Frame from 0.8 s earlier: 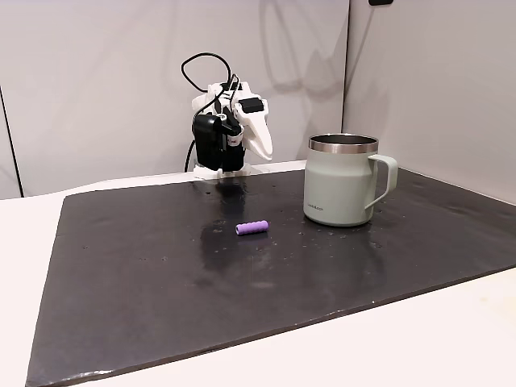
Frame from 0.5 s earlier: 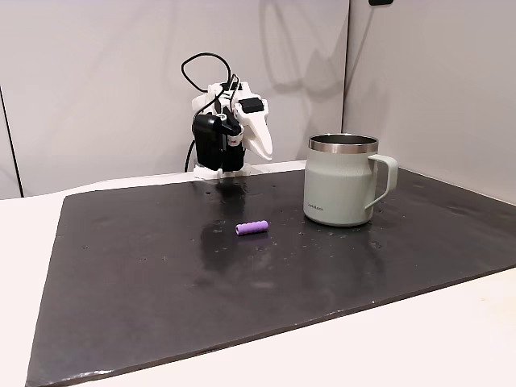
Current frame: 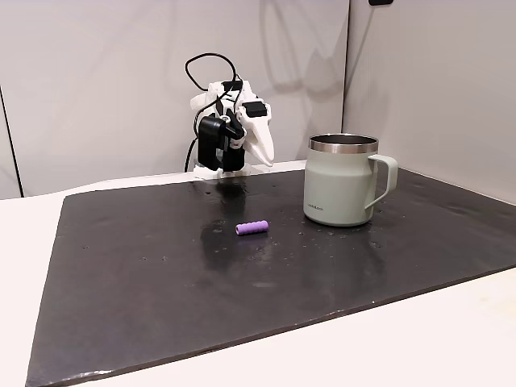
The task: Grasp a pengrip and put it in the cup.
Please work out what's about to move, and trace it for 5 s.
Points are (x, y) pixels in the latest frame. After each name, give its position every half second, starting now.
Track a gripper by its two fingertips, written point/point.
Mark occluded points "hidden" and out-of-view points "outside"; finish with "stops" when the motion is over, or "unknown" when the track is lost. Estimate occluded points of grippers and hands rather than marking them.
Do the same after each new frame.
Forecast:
purple pen grip: (252, 228) (252, 228) (252, 228) (252, 228) (252, 228) (252, 228) (249, 216) (253, 143) (291, 97) (338, 94) hidden
white robot gripper: (272, 162)/(270, 166) (264, 110)/(262, 114) (250, 96)/(244, 110) (249, 155)/(238, 159) (251, 209)/(235, 205) (250, 226)/(239, 221) (245, 219)/(240, 216) (247, 144)/(243, 143) (287, 98)/(282, 100) (340, 92)/(331, 99) (360, 81)/(331, 100)

